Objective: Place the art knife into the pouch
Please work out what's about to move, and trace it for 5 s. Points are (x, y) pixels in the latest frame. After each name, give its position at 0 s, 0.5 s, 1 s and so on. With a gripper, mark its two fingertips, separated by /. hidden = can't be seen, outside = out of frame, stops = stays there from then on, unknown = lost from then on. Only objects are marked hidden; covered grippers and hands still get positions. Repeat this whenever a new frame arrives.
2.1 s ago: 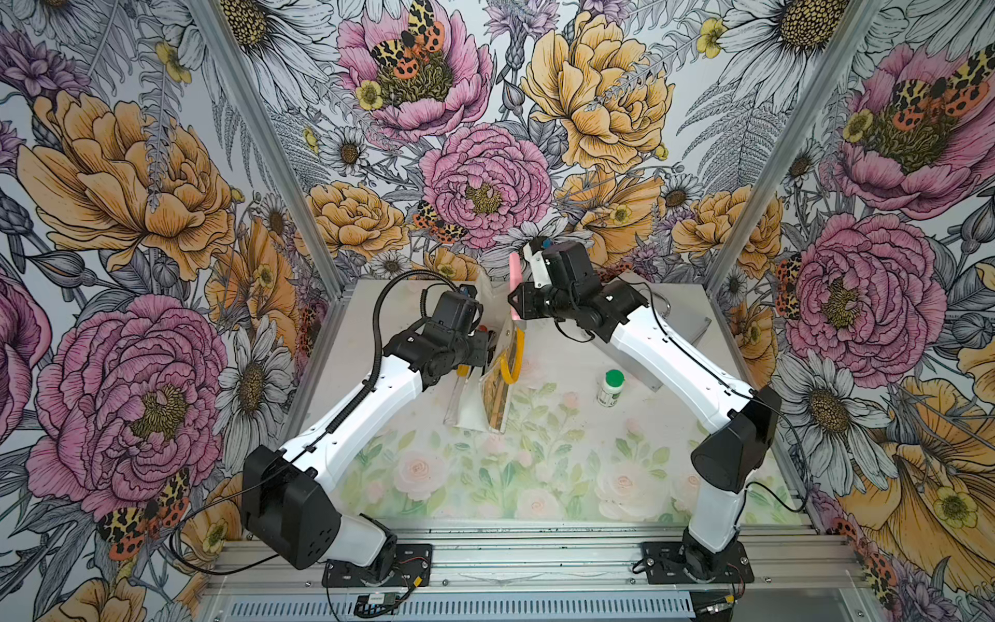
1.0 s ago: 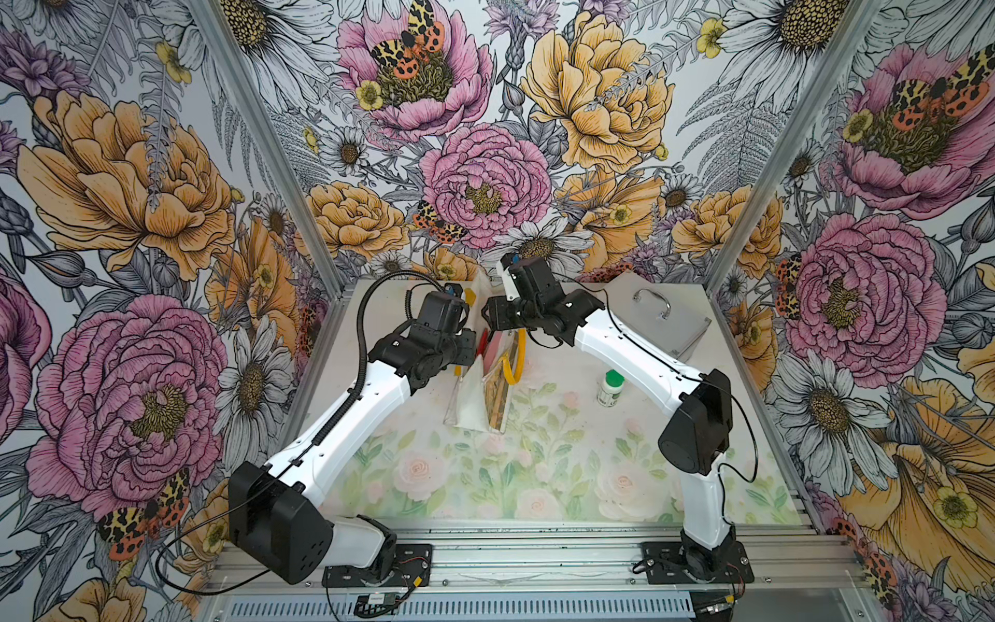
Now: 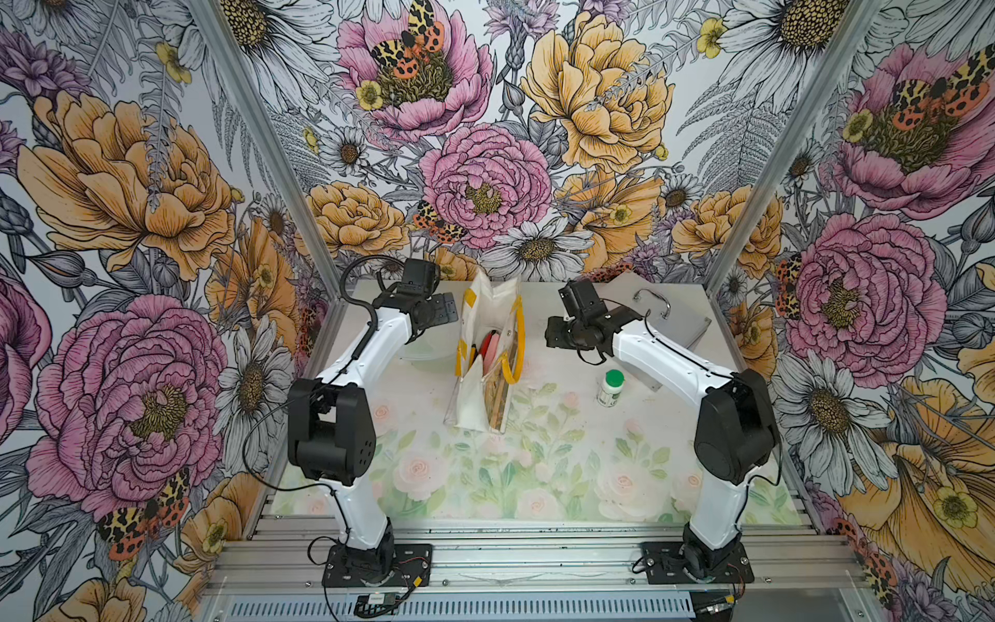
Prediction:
printed pouch with yellow handles: (487, 356) (487, 363) (491, 361) (504, 350) stops
left gripper: (459, 319)/(452, 294) (490, 315)/(489, 294) (512, 304)/(513, 285) (533, 299)/(533, 278) (502, 283)/(494, 264) (488, 274)/(474, 253) (485, 310)/(466, 289) (486, 326)/(468, 306) (488, 308)/(471, 290) (491, 297)/(472, 282) (492, 299)/(473, 284)
right gripper: (546, 341)/(547, 323) (519, 355)/(520, 339) (496, 359)/(498, 346) (491, 353)/(493, 342) (499, 331)/(499, 322) (530, 313)/(530, 303) (521, 295)/(521, 288) (518, 293)/(518, 288) (519, 310)/(519, 305) (507, 325)/(507, 319) (511, 318)/(511, 312)

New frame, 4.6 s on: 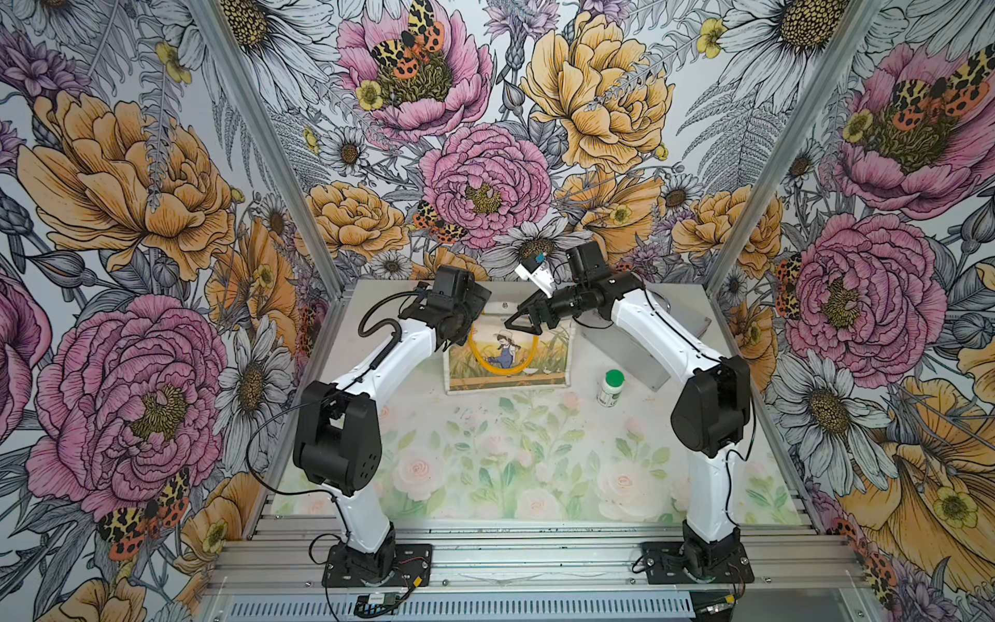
right gripper: (505, 327)/(505, 320) (512, 316)/(512, 311) (520, 306)/(520, 301) (523, 307)/(523, 302) (523, 323)/(522, 317) (519, 341)/(517, 333) (515, 360)/(512, 350) (522, 354)/(517, 344) (522, 353)/(518, 344) (522, 337)/(518, 328) (530, 317)/(526, 309)

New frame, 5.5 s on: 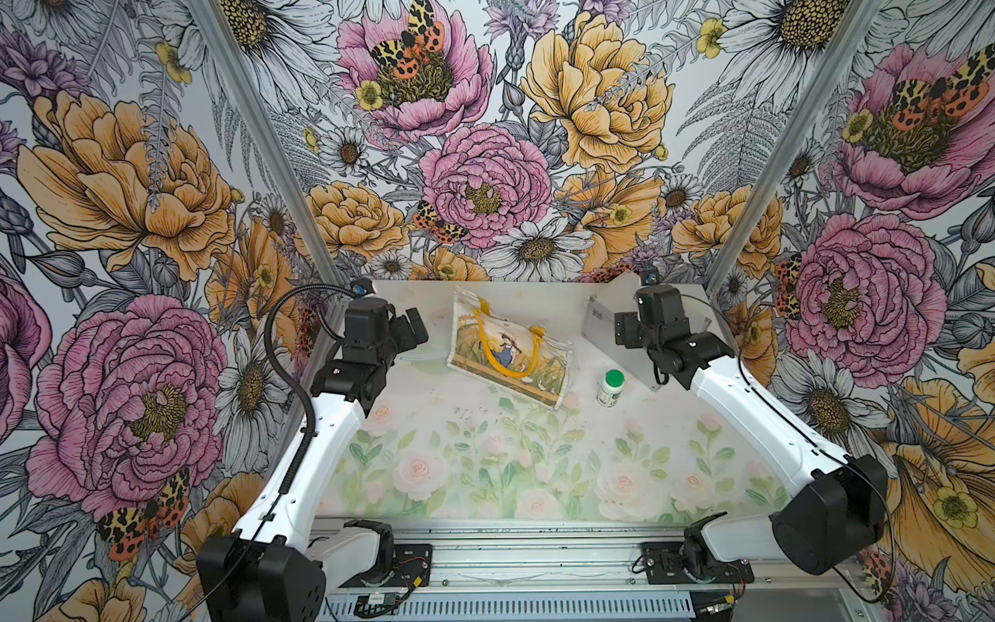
left gripper: (426, 339)/(415, 309) (413, 376)/(401, 348) (412, 383)/(398, 355) (416, 383)/(403, 354) stops
right gripper: (616, 342)/(616, 316) (663, 377)/(667, 353) (673, 403)/(676, 383) (661, 394)/(667, 372) (649, 386)/(657, 361) stops

